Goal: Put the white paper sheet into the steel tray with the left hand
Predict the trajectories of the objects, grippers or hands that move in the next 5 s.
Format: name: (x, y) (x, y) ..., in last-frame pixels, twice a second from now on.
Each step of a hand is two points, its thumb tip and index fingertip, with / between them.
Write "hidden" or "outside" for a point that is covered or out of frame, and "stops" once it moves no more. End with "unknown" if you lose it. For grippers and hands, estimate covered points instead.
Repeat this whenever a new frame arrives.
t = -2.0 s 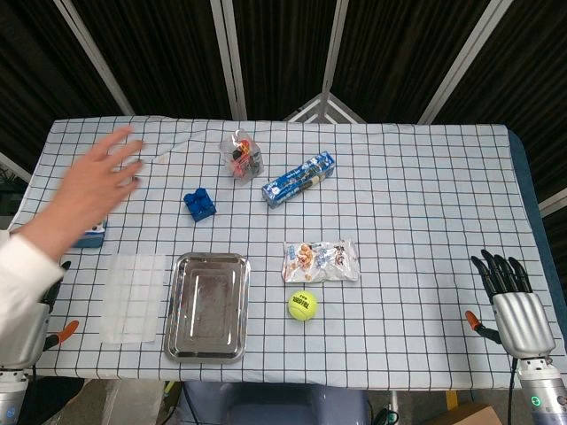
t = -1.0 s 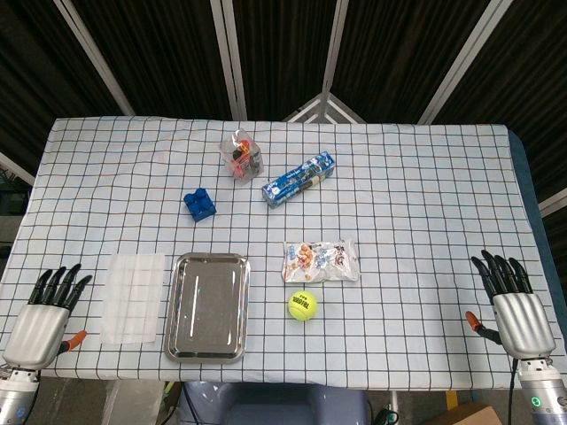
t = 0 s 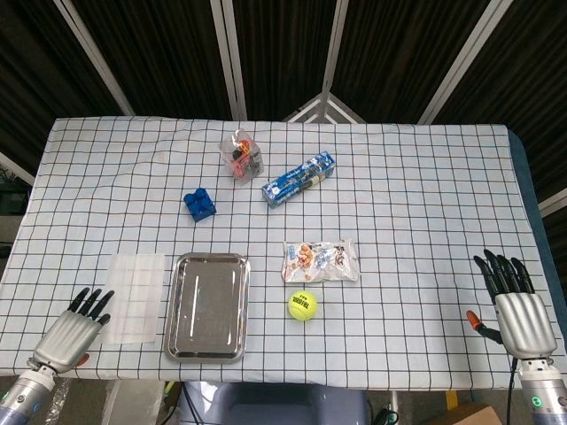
white paper sheet: (133, 297) (133, 297) (135, 294) (136, 294) (138, 287) (140, 283) (183, 283) (205, 305) stops
left robot hand: (88, 356)/(109, 317) (102, 344)/(123, 309) (111, 343)/(131, 308) (112, 333)/(131, 307) (122, 324)/(134, 312) (125, 312)/(134, 298) (181, 297)/(191, 282) (197, 331)/(208, 321) (189, 337)/(200, 328) (188, 333)/(200, 324) (198, 335)/(210, 327)

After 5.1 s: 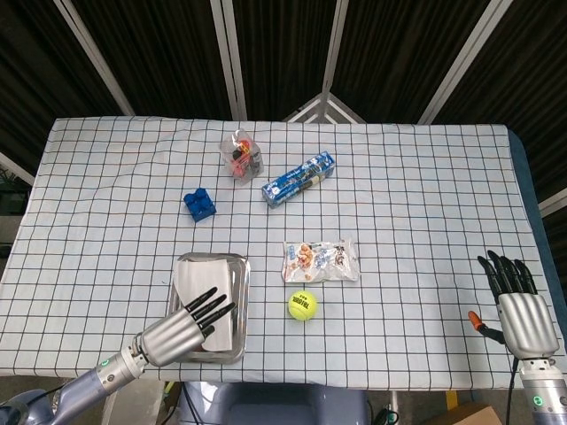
left robot hand: (202, 336)/(214, 328) (206, 344)/(217, 336) (193, 348)/(209, 325) (180, 340)/(218, 308) (153, 336)/(193, 294) (162, 342)/(193, 308) (173, 348)/(201, 318) (179, 352)/(204, 319) (180, 352)/(205, 319) (175, 351)/(203, 319) (172, 345)/(203, 310)

